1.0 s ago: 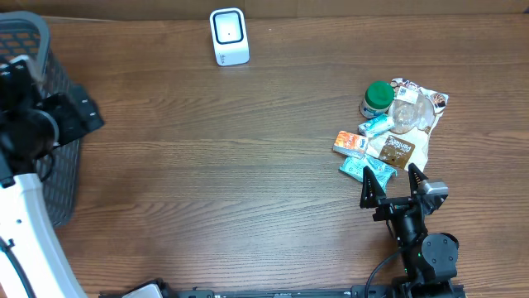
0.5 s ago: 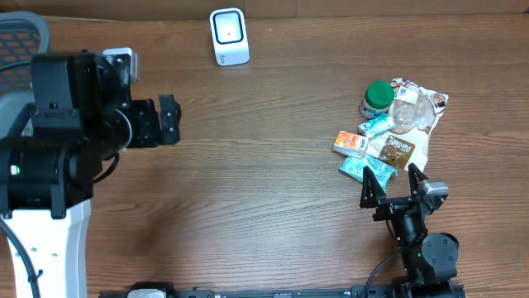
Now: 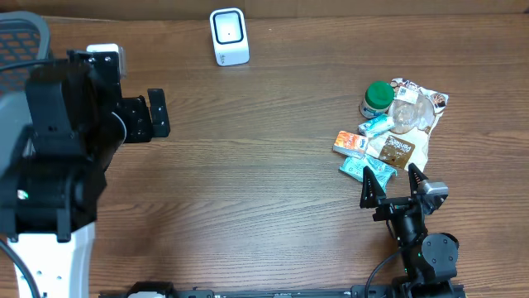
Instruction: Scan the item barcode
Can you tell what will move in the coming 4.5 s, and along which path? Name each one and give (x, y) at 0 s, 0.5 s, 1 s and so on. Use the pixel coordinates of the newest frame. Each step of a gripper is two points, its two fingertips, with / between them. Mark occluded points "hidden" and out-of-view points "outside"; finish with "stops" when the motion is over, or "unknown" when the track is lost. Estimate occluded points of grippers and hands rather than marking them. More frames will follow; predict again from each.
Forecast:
robot's left gripper: (106, 97)/(162, 95) (114, 104)/(167, 104) (124, 151)/(174, 156) (125, 167)/(173, 171) (129, 172)/(175, 177) stops

